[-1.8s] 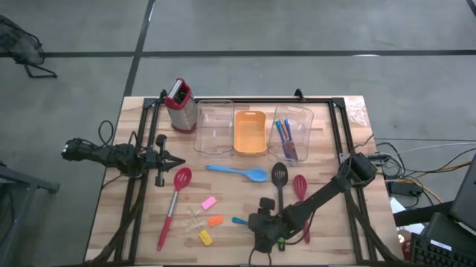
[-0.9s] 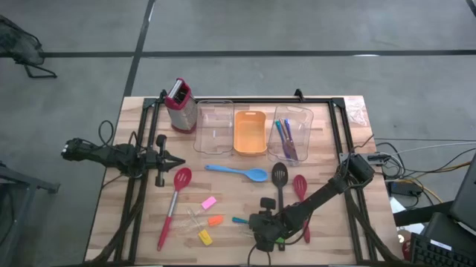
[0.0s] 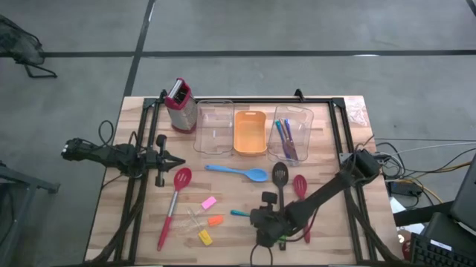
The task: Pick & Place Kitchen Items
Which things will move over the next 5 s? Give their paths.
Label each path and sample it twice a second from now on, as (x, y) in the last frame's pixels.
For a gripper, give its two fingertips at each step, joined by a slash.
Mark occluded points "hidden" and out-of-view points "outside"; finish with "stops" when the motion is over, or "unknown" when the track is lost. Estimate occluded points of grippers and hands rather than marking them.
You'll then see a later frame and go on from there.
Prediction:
teal pen: (252, 217) (253, 179) (270, 144) (286, 120) (287, 139) (290, 139) stops
robot's right gripper: (253, 217)/(253, 215) (256, 180)/(257, 178) (273, 134)/(275, 133) (286, 123)/(288, 122) (289, 126)/(290, 125) (285, 127)/(285, 127) (269, 152)/(269, 152) (246, 187)/(246, 186) (232, 200)/(232, 200) (225, 209)/(225, 209) (224, 211)/(224, 211)

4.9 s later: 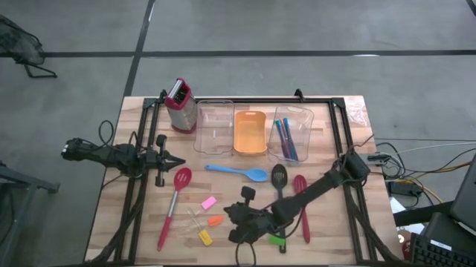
robot's right gripper: (224, 209)/(224, 209) (223, 219)/(223, 218) (226, 220)/(226, 220) (245, 229)/(246, 227) (246, 235)/(248, 227) (250, 242)/(251, 233) (259, 251)/(259, 243) (261, 249)/(262, 239) (262, 247)/(264, 238) (264, 243)/(265, 237) (262, 235)/(262, 234)

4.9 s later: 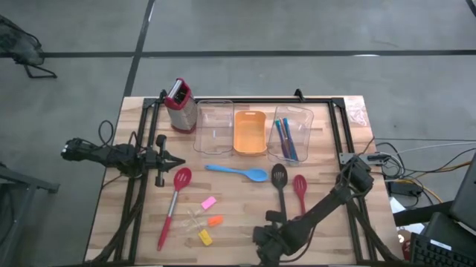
green spatula with clear handle: (266, 237) (264, 232) (263, 230) (263, 230) (263, 230) (262, 229) (255, 223) (252, 221) (252, 221) (255, 222) (256, 224)
robot's right gripper: (263, 238)/(263, 236) (259, 229)/(259, 229) (268, 238)/(269, 235) (273, 237)/(275, 227) (273, 237)/(275, 229) (267, 232)/(267, 231) (259, 228)/(259, 228) (269, 234)/(271, 227) (269, 233)/(273, 221) (270, 230)/(271, 224) (267, 226)/(267, 225)

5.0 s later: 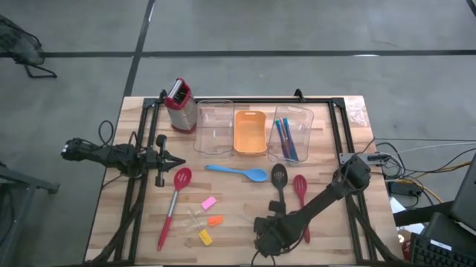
green spatula with clear handle: (256, 224) (254, 214) (248, 180) (246, 161) (245, 143) (248, 136) stops
robot's right gripper: (267, 226)/(267, 225) (263, 214)/(263, 214) (258, 186)/(258, 186) (255, 171)/(255, 171) (256, 154)/(256, 154) (257, 142)/(257, 141) (255, 139)/(256, 139) (253, 140)/(256, 137) (251, 143)/(257, 138) (250, 151)/(256, 145) (248, 180)/(251, 170)

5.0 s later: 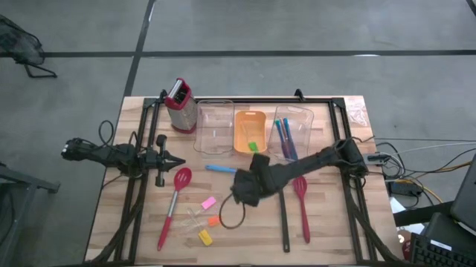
blue spoon: (237, 172) (237, 172) (238, 171) (238, 173) (235, 182) (234, 162) (224, 124) (221, 102) (219, 102) (219, 107) (219, 111)
robot's right gripper: (248, 180)/(251, 170) (254, 185)/(256, 177) (257, 180)/(258, 174) (257, 178)/(257, 177) (252, 195)/(252, 195) (262, 179)/(262, 179) (239, 149)/(240, 148) (223, 125)/(224, 124) (223, 126)/(224, 126) (220, 130)/(221, 129) (222, 133)/(223, 133)

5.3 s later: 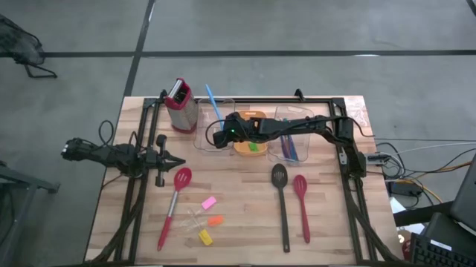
blue spoon: (219, 113) (208, 121) (205, 125) stops
robot's right gripper: (222, 134)/(223, 133) (220, 136)/(223, 135) (215, 155)/(218, 151) (220, 187)/(221, 184) (227, 208)/(228, 206) (227, 209)/(229, 205) (227, 209)/(229, 205) (228, 206)/(229, 204) (242, 199)/(243, 198) (274, 201)/(277, 199) (278, 204)/(286, 199)

